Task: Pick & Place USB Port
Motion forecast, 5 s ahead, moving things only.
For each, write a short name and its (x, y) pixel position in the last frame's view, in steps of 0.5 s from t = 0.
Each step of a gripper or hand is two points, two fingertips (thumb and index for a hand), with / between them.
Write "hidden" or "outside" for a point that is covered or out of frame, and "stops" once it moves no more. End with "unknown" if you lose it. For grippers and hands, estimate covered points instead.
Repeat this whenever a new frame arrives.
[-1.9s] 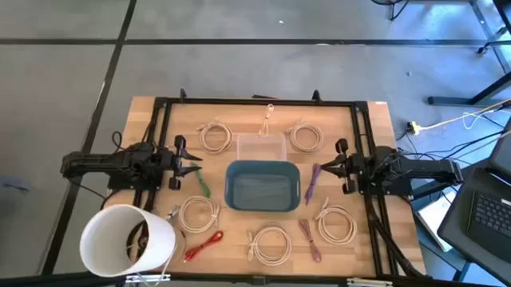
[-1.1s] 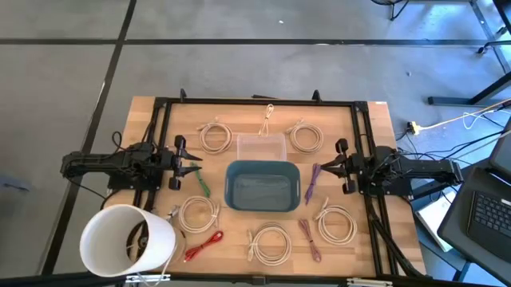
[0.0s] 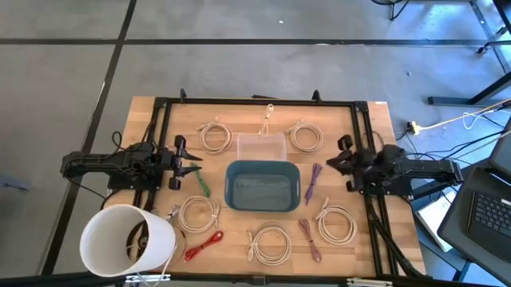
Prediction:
robot's left gripper: (202, 161)/(202, 168) (202, 159)/(202, 165) (197, 153)/(197, 160) (150, 130)/(148, 137) (158, 109)/(157, 113) (169, 112)/(168, 115) (168, 110)/(167, 113) (169, 111)/(168, 113) (172, 113)/(172, 115) stops
robot's right gripper: (328, 162)/(327, 160) (389, 99)/(389, 97) (324, 85)/(325, 84) (304, 101)/(306, 100) (276, 97)/(277, 96) (266, 107)/(268, 107) (265, 81)/(266, 81) (269, 117)/(270, 116) (257, 118)/(264, 117) (258, 119)/(266, 117) (259, 122)/(267, 120)

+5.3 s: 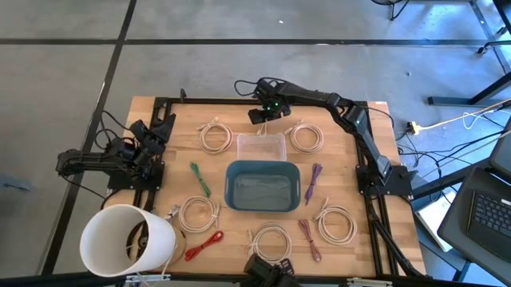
robot's left gripper: (175, 114)/(175, 116) (177, 116)/(176, 118) (177, 117)/(176, 119) (180, 118)/(179, 120) (180, 118)/(180, 120) (181, 118)/(180, 120) (181, 119)/(181, 121) (182, 120)/(181, 122) (183, 122)/(182, 124) (182, 119)/(181, 121) (181, 118)/(180, 120)
robot's right gripper: (259, 122)/(266, 120) (260, 124)/(265, 123) (262, 111)/(266, 109) (275, 106)/(278, 101) (273, 118)/(276, 116) (260, 116)/(266, 115) (261, 115)/(270, 115) (261, 118)/(267, 119) (264, 114)/(264, 114) (273, 102)/(274, 101) (275, 109)/(277, 104)

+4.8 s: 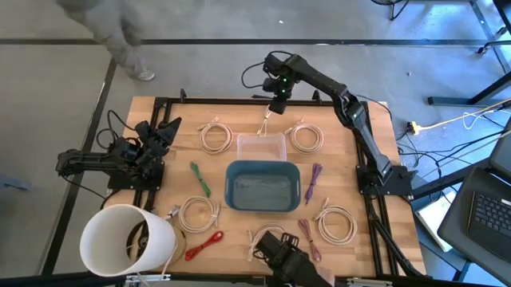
human hand: (304, 277)/(309, 260) (289, 276)/(288, 256) (286, 284)/(283, 267) outside outside outside outside (273, 284)/(288, 278) (268, 283)/(288, 275) (269, 282)/(288, 275) (275, 284)/(291, 275)
robot's right gripper: (278, 106)/(279, 103) (267, 117)/(269, 107) (267, 128)/(266, 118) (277, 134)/(276, 125) (256, 116)/(265, 114) (260, 115)/(269, 116) (259, 119)/(267, 120) (263, 118)/(267, 119) (264, 119)/(269, 120) stops

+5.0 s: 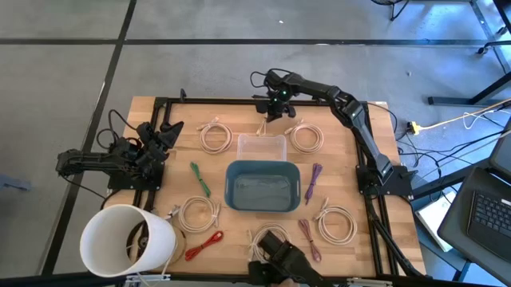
human hand: (275, 284)/(291, 275) outside outside outside (283, 278)/(296, 270) (263, 270)/(283, 264) (271, 273)/(289, 265) (276, 269)/(296, 263) (303, 270)/(309, 255) (298, 272)/(298, 253) (299, 275)/(298, 257)
robot's right gripper: (267, 122)/(267, 122) (254, 103)/(255, 103) (261, 123)/(261, 123) (275, 118)/(275, 118) (281, 110)/(281, 110) (257, 103)/(257, 103) (265, 115)/(265, 115) (278, 115)/(278, 115) (278, 102)/(278, 102) (268, 105)/(268, 95) (279, 124)/(279, 117)

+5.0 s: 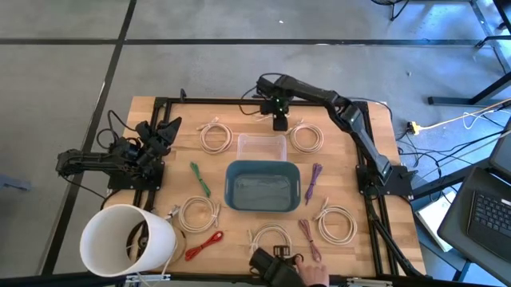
small white USB cable: (272, 116) (271, 117) (271, 117) (271, 117) (271, 117) (271, 115) (270, 114) (268, 112) (266, 122) (265, 139) (263, 151)
human hand: (299, 275)/(298, 257) (294, 273)/(293, 254) (290, 270)/(288, 254) (290, 269)/(289, 256) (290, 268)/(289, 256) (290, 265)/(288, 251) outside outside outside outside outside
robot's right gripper: (279, 124)/(279, 117) (277, 120)/(277, 112) (272, 121)/(271, 115) (271, 118)/(271, 117) (271, 119)/(271, 117) (273, 116)/(272, 108) (270, 119)/(270, 115) (269, 108)/(269, 108) (263, 130)/(263, 130) (256, 142)/(256, 142) (261, 154)/(261, 154)

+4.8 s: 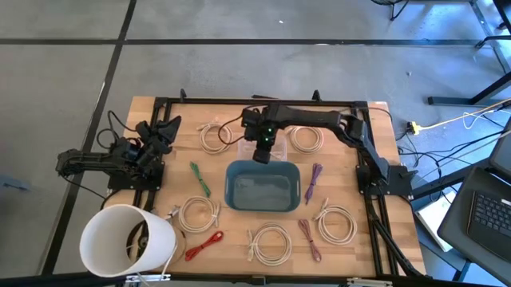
purple USB cable: (313, 183) (313, 183) (313, 183) (313, 183) (313, 183) (313, 183) (313, 183) (314, 169) (301, 136) (280, 118) (269, 133)
teal plastic bin: (262, 186) (261, 192) (259, 196) stops
robot's right gripper: (261, 151)/(261, 151) (262, 155)/(262, 155) (253, 152)/(254, 146) (272, 137)/(274, 132) (309, 164)/(314, 160) (308, 179)/(314, 178) (306, 185)/(316, 186) (313, 182)/(314, 182) (302, 139)/(302, 139) (286, 122)/(287, 121) (272, 135)/(272, 135)

